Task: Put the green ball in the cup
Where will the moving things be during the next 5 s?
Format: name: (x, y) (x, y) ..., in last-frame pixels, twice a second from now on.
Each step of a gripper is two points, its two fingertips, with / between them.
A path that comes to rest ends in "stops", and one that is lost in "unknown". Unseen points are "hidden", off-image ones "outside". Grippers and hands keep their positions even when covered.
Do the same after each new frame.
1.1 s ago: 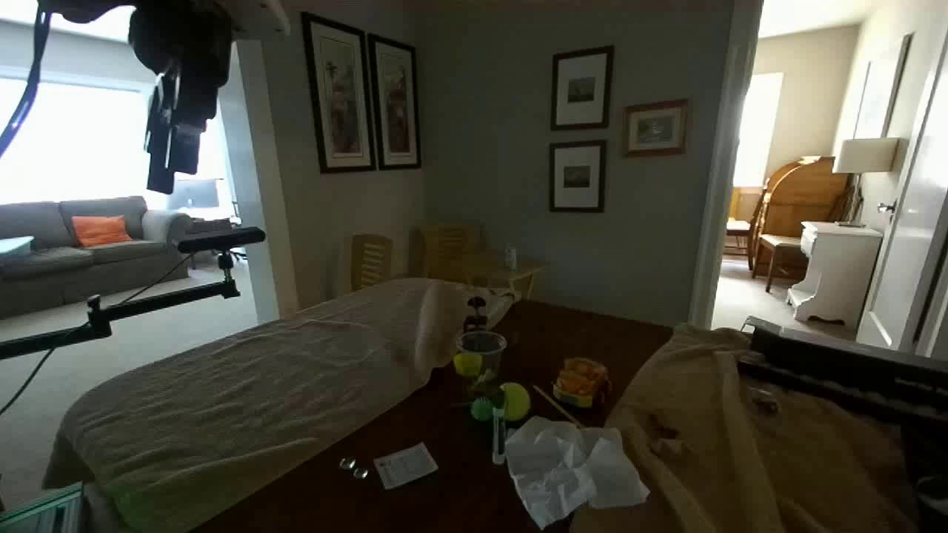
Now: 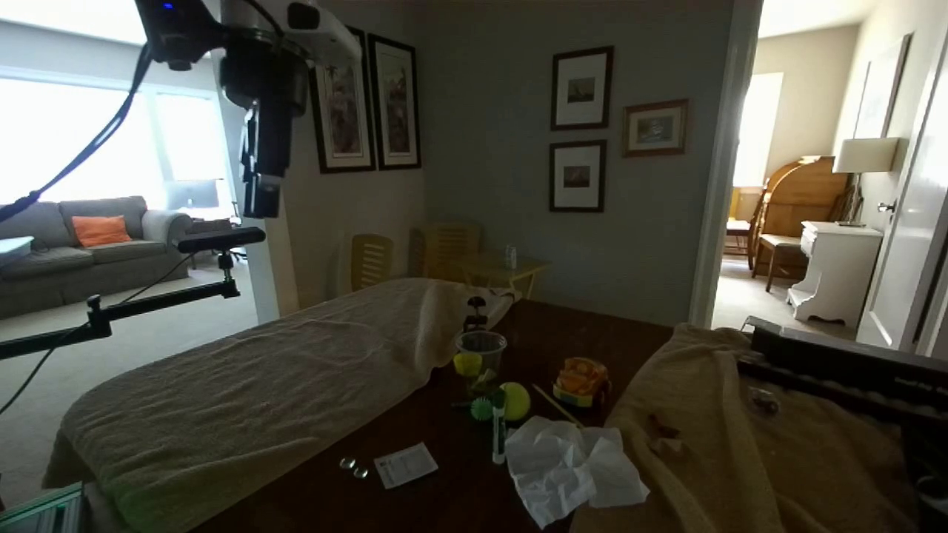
gripper: (268, 214)/(258, 217) (366, 261)/(359, 249) (429, 289)/(426, 270) (477, 306)/(488, 283) (488, 316)/(504, 293) (495, 344)/(512, 318) (505, 365)/(522, 338) (510, 386)/(526, 359) (509, 400)/(526, 373) (503, 411)/(521, 384) (505, 421)/(518, 401)

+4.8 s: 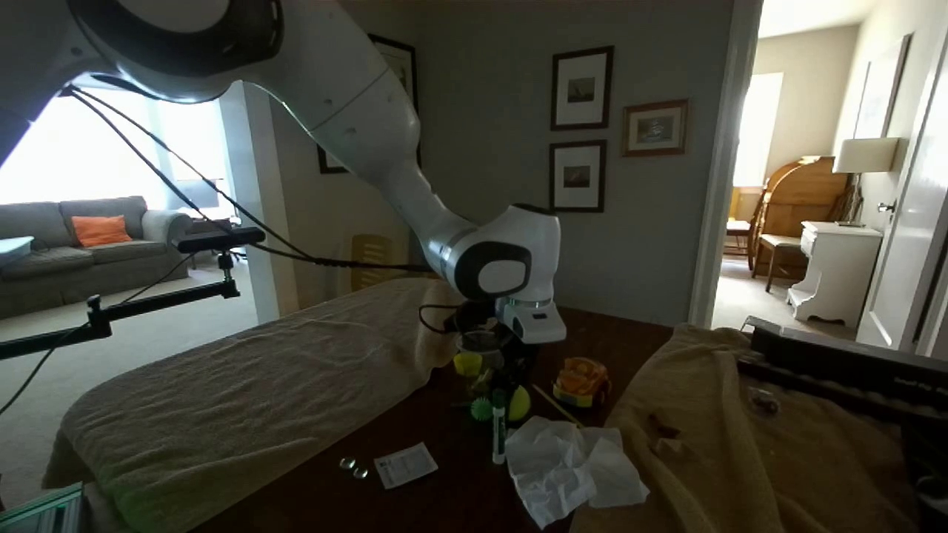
yellow-green tennis ball: (511, 401) (508, 393) (519, 366) (518, 329) (501, 313) (485, 314) (481, 332) (476, 349) (474, 357) stops
gripper: (503, 419)/(521, 394) (503, 416)/(516, 397) (512, 384)/(523, 365) (522, 347)/(533, 328) (495, 323)/(504, 306) (483, 332)/(492, 315) (477, 341)/(486, 324) (475, 343)/(488, 321) (474, 333)/(482, 311) (424, 307)/(420, 290) (395, 295)/(377, 285)

